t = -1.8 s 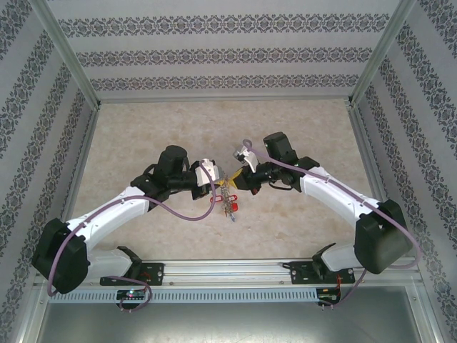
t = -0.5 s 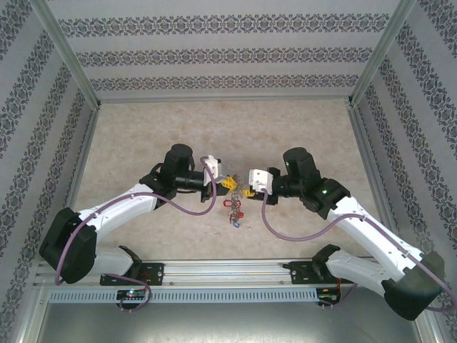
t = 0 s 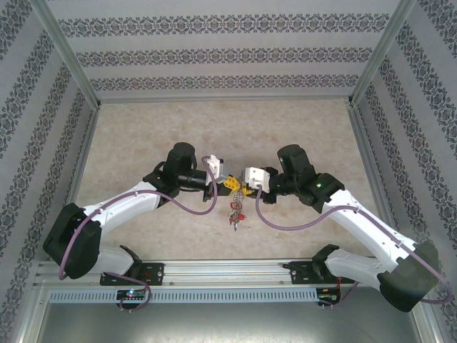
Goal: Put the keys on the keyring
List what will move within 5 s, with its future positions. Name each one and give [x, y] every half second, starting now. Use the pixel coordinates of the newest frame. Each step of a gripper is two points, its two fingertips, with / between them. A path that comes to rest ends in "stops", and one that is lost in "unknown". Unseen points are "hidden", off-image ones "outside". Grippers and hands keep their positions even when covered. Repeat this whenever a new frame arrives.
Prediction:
large metal keyring with tagged keys: [238, 199] [235, 196] [244, 195] [242, 196] [241, 197] [244, 195] [244, 184] [241, 180] [235, 177] stops
key with yellow tag: [243, 191] [240, 188] [248, 189] [248, 186] [246, 191] [247, 187] [247, 175] [239, 180] [237, 171] [239, 174] [241, 177]
robot's left gripper: [240, 188]/[240, 188] [241, 187]/[241, 187] [243, 185]/[243, 185] [244, 188]/[244, 188] [244, 189]/[244, 189] [244, 178]/[243, 190] [237, 162]/[240, 187] [240, 164]/[244, 178] [238, 168]/[239, 172] [239, 170]/[240, 174] [234, 167]/[235, 172]
robot's right gripper: [243, 190]/[243, 186] [242, 189]/[243, 184] [255, 190]/[256, 183] [248, 189]/[249, 182] [247, 191]/[247, 186] [248, 187]/[248, 186] [249, 170]/[250, 170] [242, 166]/[242, 166] [238, 165]/[239, 165] stops

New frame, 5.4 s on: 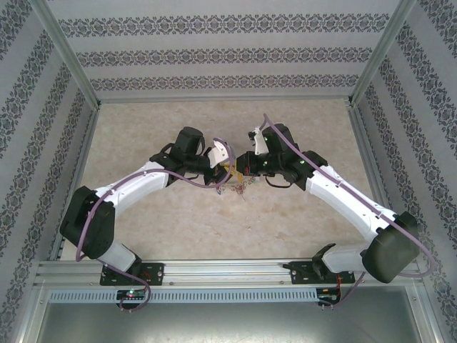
large metal keyring with tagged keys: [235, 177] [236, 181] [234, 184] [233, 187] [232, 190] [230, 191] [230, 192] [229, 193] [231, 194] [235, 196] [237, 196]
robot's left gripper: [233, 167]/[235, 174] [235, 174]/[236, 176] [233, 178]/[233, 180] [233, 180]/[233, 183] [232, 185]/[232, 187] [232, 186]/[232, 188] [232, 185]/[232, 188] [232, 186]/[232, 188] [233, 187]/[232, 189] [234, 179]/[231, 188] [235, 182]/[230, 193]
robot's right gripper: [236, 165]/[236, 165] [236, 164]/[236, 164] [240, 164]/[245, 164] [249, 179]/[252, 170] [246, 179]/[244, 171] [241, 180]/[238, 173] [240, 181]/[237, 176] [238, 179]/[237, 178] [239, 179]/[239, 178] [239, 184]/[239, 183] [238, 183]/[238, 182]

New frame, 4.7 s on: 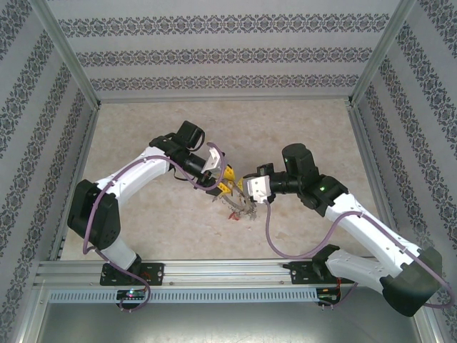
key with yellow tag: [239, 186] [238, 185] [239, 187] [239, 195] [239, 201] [238, 205] [238, 209] [236, 208] stops
robot's left gripper: [234, 181]/[230, 192] [236, 184]/[231, 195] [235, 187]/[233, 192] [234, 187]/[233, 192] [234, 188]/[233, 193] [234, 190]/[232, 195] [234, 192]/[232, 197] [234, 195]/[232, 200] [235, 196]/[233, 201] [234, 195]/[232, 200] [236, 188]/[234, 194]
robot's right gripper: [239, 184]/[239, 184] [238, 183]/[238, 183] [238, 184]/[238, 183] [241, 182]/[241, 178] [240, 186]/[239, 178] [240, 182]/[239, 175] [239, 190]/[236, 182] [237, 195]/[234, 188] [237, 195]/[236, 192] [242, 192]/[242, 191] [245, 183]/[245, 182]

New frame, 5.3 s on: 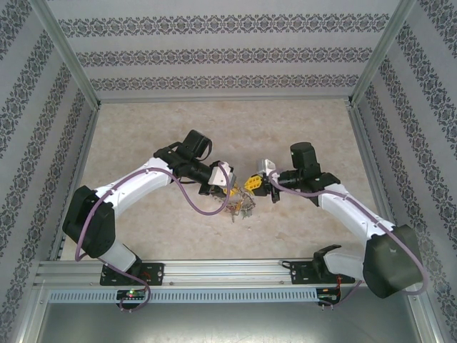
key with yellow tag: [239, 206] [236, 206] [240, 204] [241, 208] [240, 199] [239, 190] [239, 195] [241, 197] [239, 202] [238, 193] [238, 191]
robot's left gripper: [236, 188]/[234, 194] [235, 191]/[234, 196] [235, 193]/[233, 198] [236, 193]/[234, 198] [236, 193]/[234, 198] [239, 186]/[235, 197] [227, 178]/[224, 194] [238, 175]/[234, 190] [243, 180]/[238, 194] [241, 187]/[238, 194] [239, 189]/[239, 191]
robot's right gripper: [245, 187]/[245, 187] [248, 191]/[246, 180] [246, 197]/[243, 188] [242, 196]/[240, 191] [243, 193]/[242, 192] [245, 190]/[245, 189] [247, 185]/[247, 185] [245, 187]/[245, 186] stops

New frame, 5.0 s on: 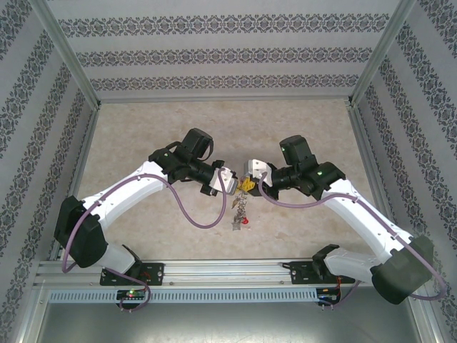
large metal keyring with tagged keys: [241, 200] [239, 199] [237, 199] [231, 199] [233, 198] [233, 193] [233, 188] [230, 187] [226, 186] [224, 186] [223, 185]
key with yellow tag: [238, 191] [236, 191] [234, 191] [224, 202] [229, 198] [230, 193] [230, 188] [226, 181] [221, 181] [219, 182] [220, 184]
robot's left gripper: [239, 189]/[239, 191] [239, 187]/[238, 191] [238, 188]/[238, 188] [229, 190]/[229, 190] [231, 191]/[231, 191] [231, 188]/[231, 188] [227, 178]/[227, 182] [223, 171]/[223, 178] [222, 165]/[221, 176] [222, 175]/[222, 179] [220, 178]/[219, 181]
robot's right gripper: [243, 188]/[243, 188] [240, 186]/[240, 186] [240, 188]/[240, 187] [241, 194]/[241, 187] [234, 191]/[234, 185] [234, 188]/[234, 187] [234, 181]/[234, 180] [232, 172]/[233, 171] [228, 176]/[228, 176] [225, 172]/[226, 171] [219, 168]/[219, 167]

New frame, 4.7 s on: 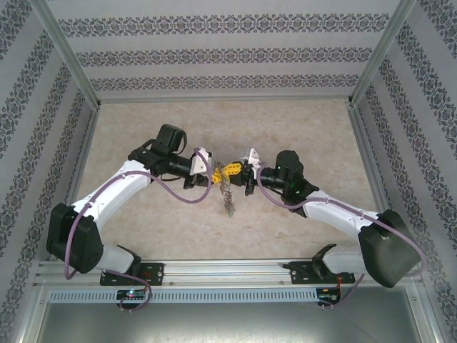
large metal keyring with tagged keys: [224, 186] [222, 184] [220, 182] [216, 180] [213, 179] [211, 180] [209, 184] [209, 185] [211, 185] [211, 182] [212, 178]
key with yellow tag: [218, 180] [222, 187] [220, 187] [215, 182] [210, 177] [206, 179] [207, 188] [207, 183] stops
robot's left gripper: [221, 179]/[221, 181] [219, 179]/[219, 182] [214, 172]/[215, 180] [205, 160]/[207, 172] [209, 158]/[210, 168] [209, 165]/[209, 165] [207, 172]/[207, 172] [207, 175]/[207, 175] [208, 175]/[208, 175] [208, 169]/[209, 171] [208, 165]/[208, 167]
robot's right gripper: [223, 171]/[223, 170] [217, 167]/[217, 167] [216, 163]/[216, 163] [215, 161]/[215, 160] [213, 160]/[213, 159] [212, 164]/[212, 163] [216, 169]/[217, 159] [212, 180]/[212, 170] [211, 174]/[211, 173] [210, 168]/[210, 167] [211, 163]/[211, 163]

